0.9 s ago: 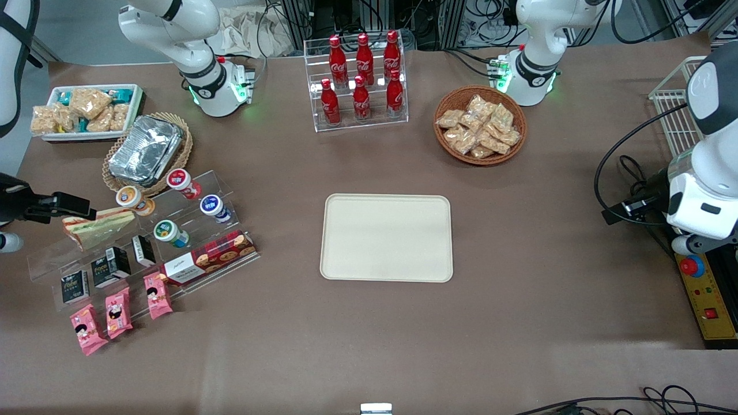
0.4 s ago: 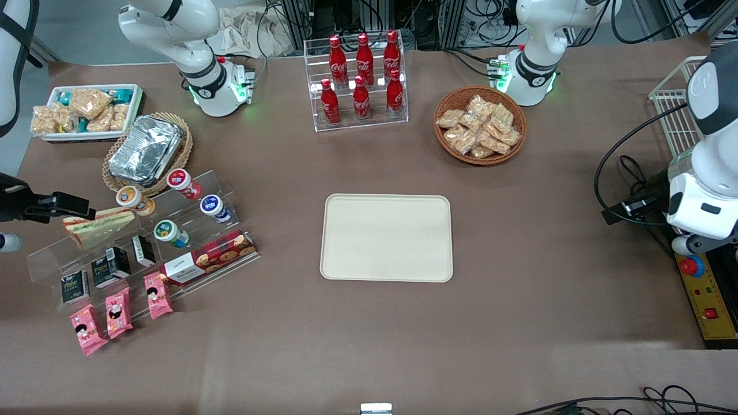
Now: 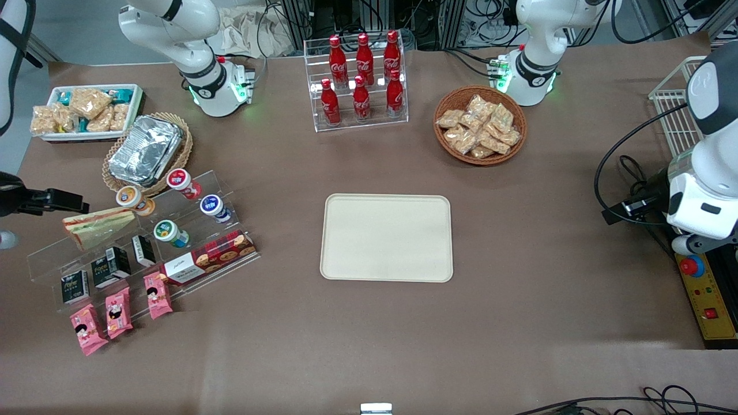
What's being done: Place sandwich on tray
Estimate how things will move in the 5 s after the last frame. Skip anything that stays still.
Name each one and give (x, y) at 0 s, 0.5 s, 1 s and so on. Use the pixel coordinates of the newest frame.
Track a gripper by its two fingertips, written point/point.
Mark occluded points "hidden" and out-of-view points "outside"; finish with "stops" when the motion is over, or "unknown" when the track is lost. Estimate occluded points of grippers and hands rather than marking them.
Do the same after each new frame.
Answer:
wrapped triangular sandwich: (98, 226) (98, 226) (98, 226) (98, 226) (98, 226) (98, 226) (98, 226) (98, 226) (98, 226) (94, 227) (77, 232)
gripper: (45, 210)/(86, 209) (34, 197)/(72, 207) (39, 193)/(72, 213) (29, 203)/(59, 226) (40, 208)/(65, 233) (48, 212)/(71, 238) (66, 216)/(86, 240) (71, 214)/(89, 239) (74, 215)/(89, 240) (83, 227)/(91, 239) (62, 235)/(69, 245)

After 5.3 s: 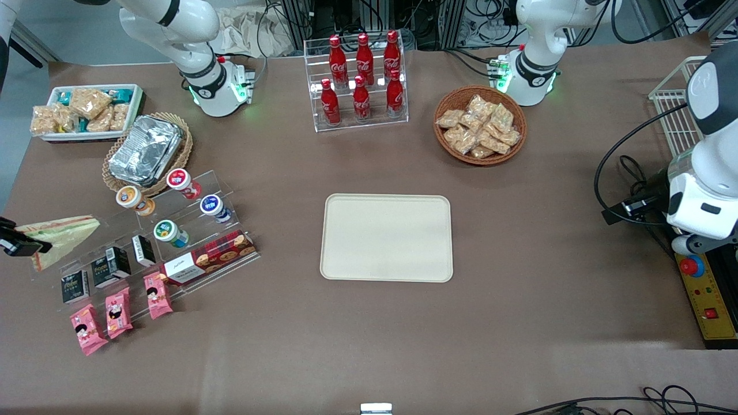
wrapped triangular sandwich: (58, 237) (109, 236) (226, 230) (315, 233) (342, 241) (369, 248) stops
gripper: (40, 240)/(49, 249) (83, 243)/(95, 247) (219, 230)/(234, 226) (315, 217)/(329, 209) (342, 229)/(352, 219) (366, 250)/(372, 239) (368, 254)/(373, 243) (370, 256)/(375, 243) (372, 254)/(387, 228) (332, 255)/(357, 229) (264, 271)/(298, 249)

